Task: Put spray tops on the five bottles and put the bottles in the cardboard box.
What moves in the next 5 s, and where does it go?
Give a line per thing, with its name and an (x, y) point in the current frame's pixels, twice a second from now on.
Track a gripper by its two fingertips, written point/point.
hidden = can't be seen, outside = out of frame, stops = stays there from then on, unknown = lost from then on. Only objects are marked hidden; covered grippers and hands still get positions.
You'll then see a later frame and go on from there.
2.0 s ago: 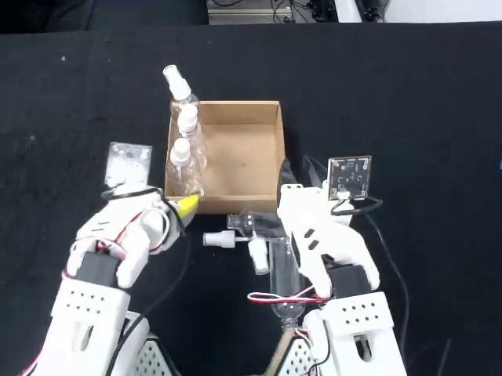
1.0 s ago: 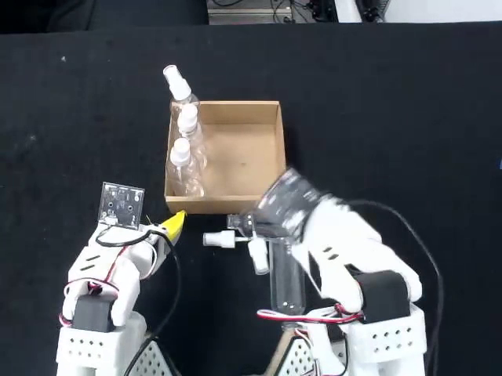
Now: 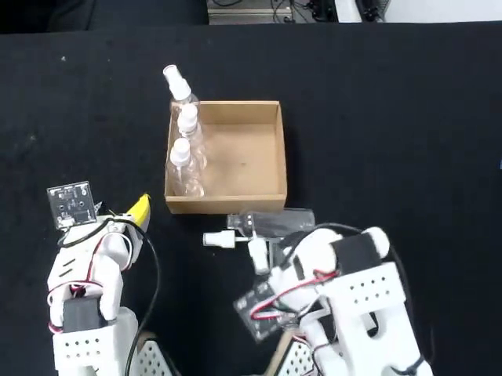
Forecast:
clear plastic bottle: (287, 280) hidden (287, 280) (286, 279) (280, 274) (294, 258) (356, 226) (401, 227) (414, 226) (408, 227) (416, 217)
right gripper: (276, 252)/(295, 235) (264, 251)/(281, 236) (269, 261)/(291, 246) (270, 269)/(302, 260) (269, 262)/(299, 269) (290, 256)/(309, 254) (354, 240)/(363, 212) (393, 239)/(415, 216) (402, 234)/(431, 216) (396, 233)/(425, 217) (402, 220)/(432, 206)

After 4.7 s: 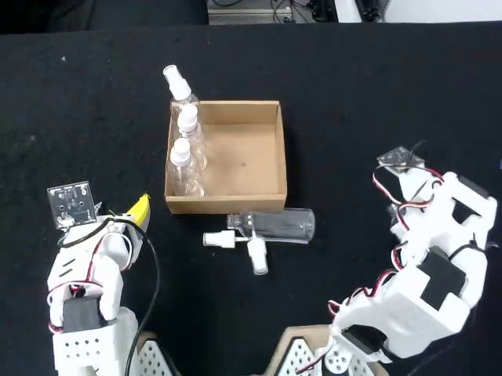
clear plastic bottle: (406, 228) (422, 209) (444, 210) (468, 215) (486, 219) hidden hidden hidden hidden hidden hidden
clear plastic bottle: (273, 224) (273, 224) (273, 224) (273, 224) (273, 224) (273, 224) (273, 224) (273, 224) (273, 224) (277, 232) (284, 253)
white spray top with straight tube: (248, 240) (248, 240) (248, 240) (248, 240) (248, 240) (248, 240) (248, 240) (248, 240) (248, 240) (246, 247) (240, 266)
left gripper: (102, 202)/(147, 195) (102, 202)/(147, 195) (133, 205)/(170, 210) (171, 210)/(199, 228) (210, 218)/(228, 248) (244, 238)/(261, 267) (259, 236)/(281, 260) (259, 250)/(285, 276) (260, 257)/(277, 273) (252, 268)/(262, 277) (231, 287)/(239, 299)
right gripper: (395, 233)/(424, 218) (407, 211)/(438, 198) (430, 203)/(459, 198) (455, 199)/(483, 202) (475, 196)/(500, 205) outside outside outside outside outside outside

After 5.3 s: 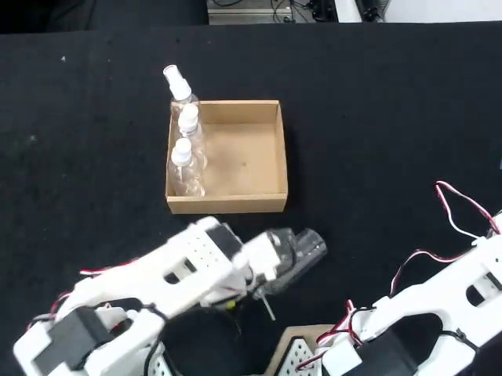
clear plastic bottle: hidden hidden hidden hidden (442, 190) (423, 187) (415, 186) stops
clear plastic bottle: (291, 263) (285, 256) (281, 251) stops
white spray top with curved tube: hidden hidden (156, 262) (116, 254) (93, 252) (91, 256) (91, 258) (82, 253) (68, 248) (67, 249) (80, 260)
white spray top with straight tube: (246, 269) (243, 264) (221, 258) (199, 251) stops
left gripper: (224, 293)/(233, 305) (172, 278)/(180, 291) (118, 268)/(125, 281) (85, 274)/(91, 288) (66, 276)/(74, 290) (66, 270)/(82, 266) (68, 276)/(90, 271) (60, 280)/(82, 277) (47, 277)/(66, 272) (40, 283)/(57, 282) (21, 284)/(35, 276)
right gripper: outside outside outside outside (428, 172)/(468, 172) (407, 172)/(447, 173) (398, 172)/(439, 174) stops

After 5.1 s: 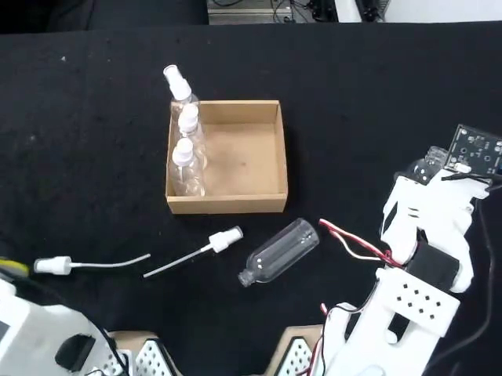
clear plastic bottle: (415, 186) (415, 186) (415, 186) (415, 186) (415, 186) (415, 186) (415, 186) (415, 186) (397, 186) (356, 185) (313, 187)
white spray top with curved tube: (85, 264) (92, 269) (92, 269) (83, 279) (74, 288) hidden hidden hidden hidden hidden hidden
left gripper: (16, 284)/(29, 271) (9, 270)/(24, 244) (33, 274)/(45, 258) (46, 272)/(57, 261) (60, 270)/(70, 265) (32, 259)/(42, 251) (5, 248)/(15, 237) (16, 249)/(27, 241) (0, 235)/(10, 226) outside outside
right gripper: (398, 172)/(439, 174) (398, 172)/(439, 174) (398, 172)/(439, 174) (398, 172)/(439, 174) (398, 172)/(439, 174) (398, 172)/(439, 174) (398, 172)/(439, 174) (398, 172)/(439, 174) (380, 167)/(422, 166) (337, 165)/(379, 161) (290, 169)/(332, 160)

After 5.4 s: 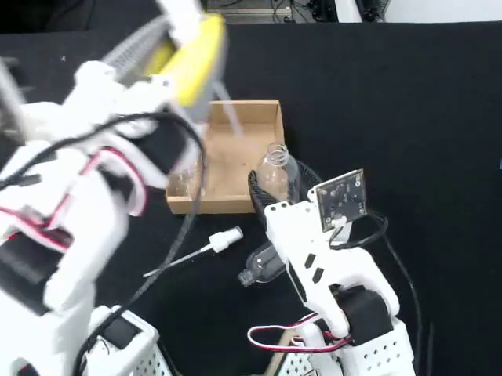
clear plastic bottle: (278, 188) (278, 188) (279, 187) (283, 183) (288, 154) (276, 135) (265, 128) (259, 127) stops
white spray top with curved tube: (201, 53) (244, 75) (279, 123) (284, 143) (294, 123) (280, 106) (267, 103) (260, 105) stops
left gripper: (176, 17)/(220, 16) (225, 40)/(263, 42) (252, 87)/(287, 95) (166, 82)/(214, 94) (93, 133)/(134, 137) (88, 165)/(126, 165) (97, 171)/(134, 171) stops
right gripper: (253, 172)/(295, 160) (253, 172)/(295, 160) (253, 170)/(296, 159) (258, 164)/(302, 152) (264, 127)/(311, 122) (254, 110)/(295, 105) (246, 107)/(282, 101) (240, 109)/(276, 104) stops

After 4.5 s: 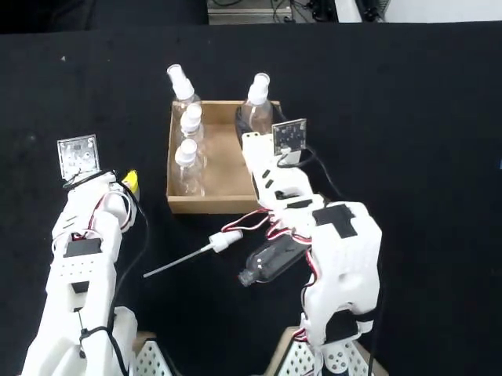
white spray top with curved tube: (257, 105) (260, 104) (262, 103) (264, 102) (267, 104) (268, 107) stops
right gripper: (238, 108)/(275, 103) (241, 107)/(276, 102) (243, 106)/(278, 100) (245, 105)/(280, 98) (245, 105)/(288, 100) (246, 105)/(293, 100) (246, 106)/(296, 99) (246, 108)/(303, 101) (249, 99)/(312, 93) (257, 74)/(327, 71) (320, 84)/(387, 86)

